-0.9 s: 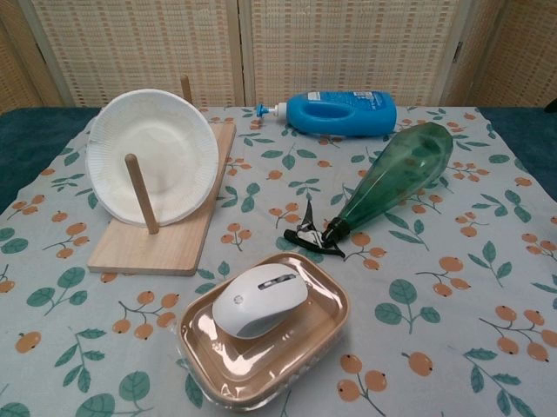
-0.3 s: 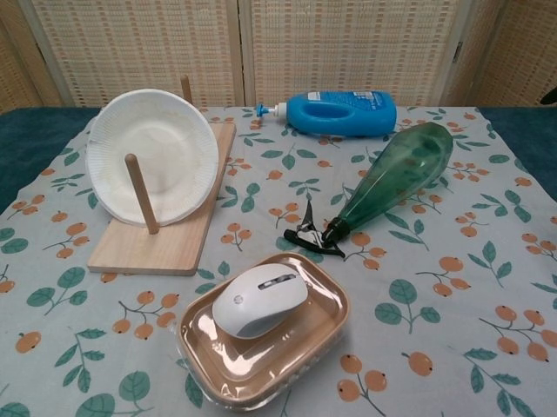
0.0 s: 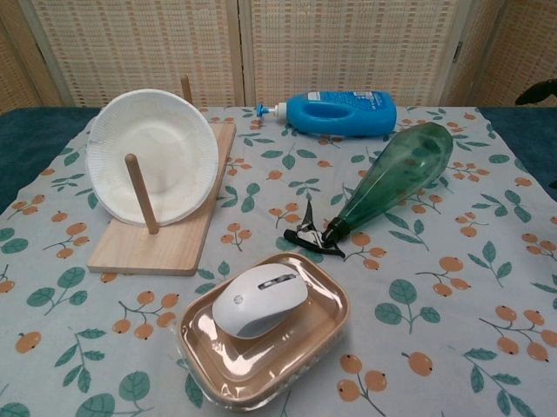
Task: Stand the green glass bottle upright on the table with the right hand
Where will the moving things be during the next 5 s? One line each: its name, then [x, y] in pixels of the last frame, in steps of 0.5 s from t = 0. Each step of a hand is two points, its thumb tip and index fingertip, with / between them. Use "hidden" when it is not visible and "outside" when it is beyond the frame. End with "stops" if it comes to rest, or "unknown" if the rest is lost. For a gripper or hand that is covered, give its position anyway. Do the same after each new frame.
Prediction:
green translucent spray bottle: [387, 181] [387, 181] [387, 181] [387, 181] [387, 181] [389, 179] [384, 159] [399, 75] [399, 78] [403, 96] [401, 105]
five-fingered robot hand: [551, 185]/[517, 102] [493, 201]/[418, 142] [405, 205]/[352, 163] [387, 216]/[345, 181] [378, 227]/[345, 196] [370, 223]/[351, 195] [365, 198]/[351, 168] [375, 55]/[383, 19] [417, 23]/[435, 2] [409, 54]/[429, 17] [399, 64]/[420, 33]

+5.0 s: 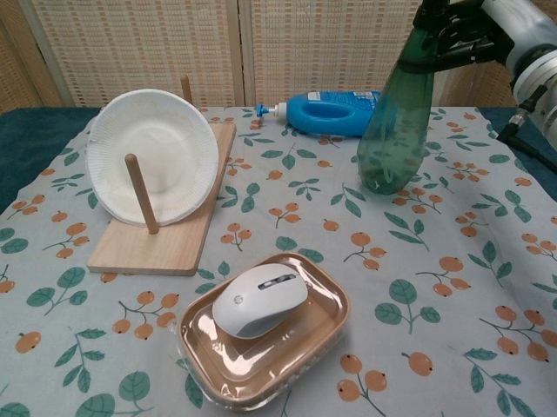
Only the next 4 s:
green translucent spray bottle: [401, 105] [402, 108] [400, 112] [397, 116] [393, 118] stops
five-fingered robot hand: [399, 64]/[420, 33] [400, 63]/[421, 33] [398, 68]/[419, 36] [395, 72]/[416, 40] [393, 77]/[415, 38] [401, 95]/[421, 45] [455, 118]/[459, 73] [555, 130]/[523, 54] outside

